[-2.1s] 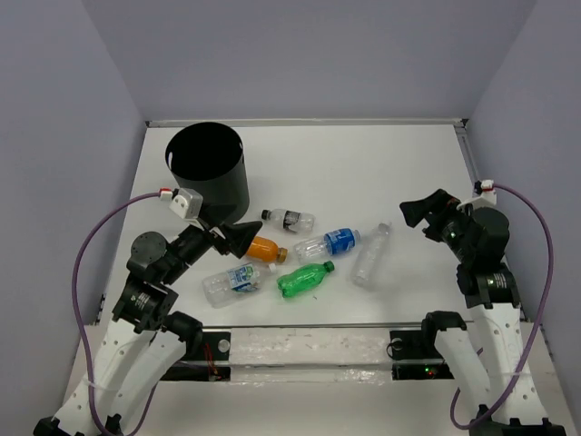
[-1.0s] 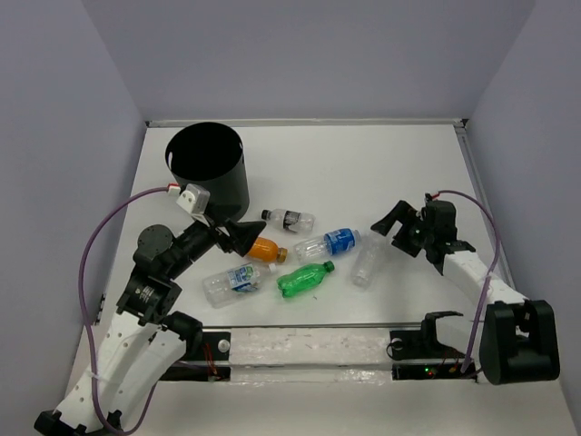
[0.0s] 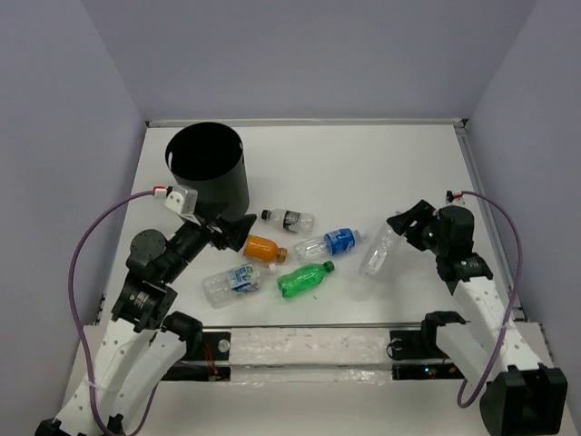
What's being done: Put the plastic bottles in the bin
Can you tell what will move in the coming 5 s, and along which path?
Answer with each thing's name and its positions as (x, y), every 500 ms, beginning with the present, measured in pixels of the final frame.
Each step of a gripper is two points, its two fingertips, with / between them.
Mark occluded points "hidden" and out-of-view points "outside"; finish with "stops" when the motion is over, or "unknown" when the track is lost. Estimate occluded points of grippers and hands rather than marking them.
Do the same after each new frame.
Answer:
clear unlabeled bottle: (381, 244) (323, 199) (252, 153) (207, 169) stops
small black-capped bottle: (289, 220) (289, 220) (289, 220) (289, 220) (289, 220) (290, 219) (296, 217) (301, 214) (303, 203) (269, 124) (224, 146)
robot's left gripper: (228, 201)/(254, 213) (175, 197)/(205, 192) (165, 206)/(194, 197) (165, 207)/(194, 198) (168, 206)/(197, 198) (176, 205)/(205, 199) stops
robot's right gripper: (387, 219)/(400, 228) (295, 142)/(309, 141) (213, 67)/(229, 62) (192, 132)/(214, 118) (269, 152)/(289, 136) (279, 209)/(292, 190) (277, 219)/(288, 202) (282, 219)/(294, 200) (287, 203)/(296, 190) (241, 110)/(258, 97) (183, 115)/(198, 102)

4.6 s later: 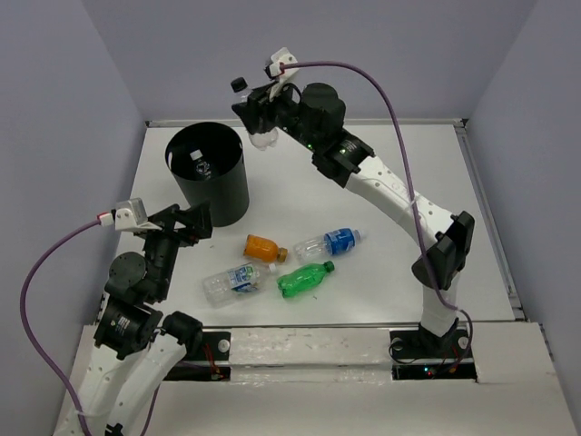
small black-capped bottle: (255, 115) (219, 150) (193, 175) stops
blue-label bottle: (328, 244) (328, 244) (328, 244) (328, 244) (328, 244) (329, 245) (302, 203) (256, 133) (210, 95) (197, 137) (205, 156)
robot's left gripper: (178, 203)/(207, 198) (176, 203)/(206, 197) (187, 200)/(217, 197) (276, 212)/(300, 220) (324, 212)/(345, 231) (338, 225)/(354, 248) (339, 225)/(350, 242) (321, 155)/(340, 167) (181, 71)/(207, 64) (172, 114)/(195, 105) (155, 115)/(186, 101)
robot's right gripper: (234, 105)/(251, 91) (182, 122)/(199, 108) (238, 142)/(265, 127) (372, 219)/(395, 225) (408, 228)/(425, 238) (400, 237)/(419, 247) (397, 239)/(415, 247) (390, 240)/(408, 246) (376, 241)/(394, 244) (364, 245)/(383, 244) (344, 244)/(362, 238)

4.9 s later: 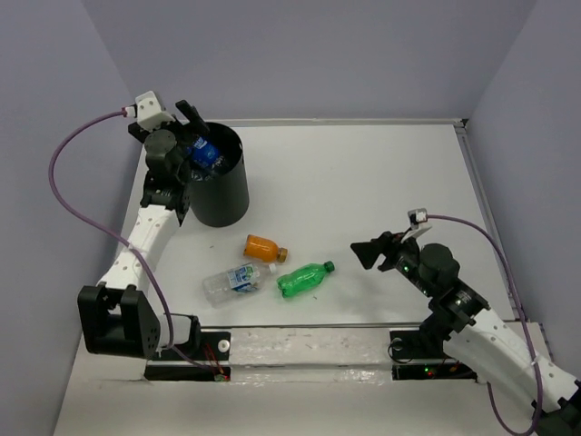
wide clear bottle with blue-white label: (238, 282) (238, 282) (238, 282) (237, 282) (232, 280) (215, 247) (207, 125) (210, 137) (209, 146) stops
robot's left gripper: (160, 120)/(191, 106) (149, 125)/(180, 113) (161, 169)/(193, 165) (167, 182)/(200, 187) (170, 186)/(203, 192) (160, 189)/(193, 193) (152, 195)/(184, 201) (167, 197)/(198, 201) (176, 197)/(206, 199) (201, 210)/(227, 205) (237, 249)/(258, 237)
robot's right gripper: (350, 245)/(368, 241) (292, 262)/(306, 246) (227, 283)/(230, 251) (218, 294)/(216, 264) (214, 294)/(212, 275) (184, 243)/(192, 220) (185, 112)/(205, 96) (191, 124)/(208, 111) (192, 141)/(216, 123) (245, 150)/(270, 137) (310, 235)/(333, 227)

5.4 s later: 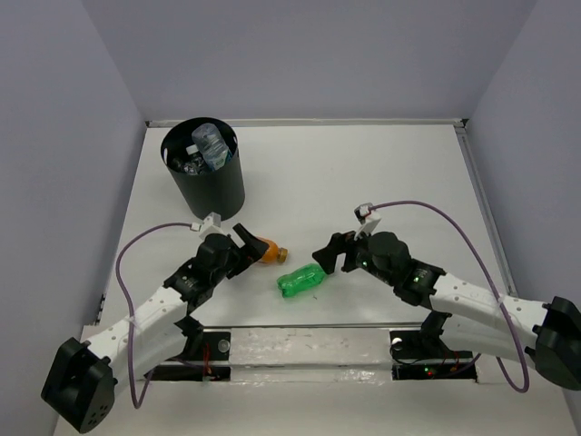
orange bottle: (265, 250) (266, 250) (264, 248) (251, 216) (197, 154) (172, 125) hidden hidden (186, 152) stops
robot's left gripper: (246, 258)/(266, 244) (246, 253)/(266, 238) (247, 245)/(264, 233) (241, 213)/(259, 205) (193, 137)/(216, 124) (144, 131)/(169, 116) (153, 138)/(183, 123) (205, 140)/(240, 135) (301, 240)/(326, 257) (312, 257)/(334, 277) (320, 271)/(323, 274)
robot's right gripper: (313, 252)/(336, 244) (308, 260)/(330, 250) (306, 262)/(327, 251) (308, 261)/(328, 249) (307, 261)/(326, 249) (311, 264)/(330, 250) (315, 265)/(333, 252) (320, 261)/(340, 248) (370, 236)/(393, 237) (374, 242)/(398, 245) (371, 243)/(396, 246)

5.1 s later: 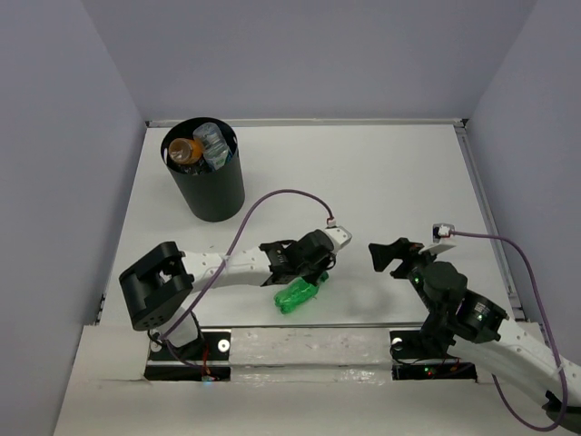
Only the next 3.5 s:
green bottle: (300, 292) (300, 292) (300, 292) (301, 289) (285, 189) (203, 117) (203, 132) (202, 146)
robot's left gripper: (320, 270)/(321, 270) (311, 257)/(332, 278) (302, 275)/(322, 297) (304, 279)/(318, 293) (281, 176)/(304, 182) (181, 106)/(205, 98) (189, 129)/(210, 122) (183, 146)/(213, 134)
robot's right gripper: (371, 243)/(396, 246) (365, 245)/(390, 246) (364, 244)/(388, 245) (362, 245)/(386, 245) (352, 248)/(376, 246) (338, 251)/(361, 246) (338, 251)/(360, 245) (335, 252)/(357, 244)

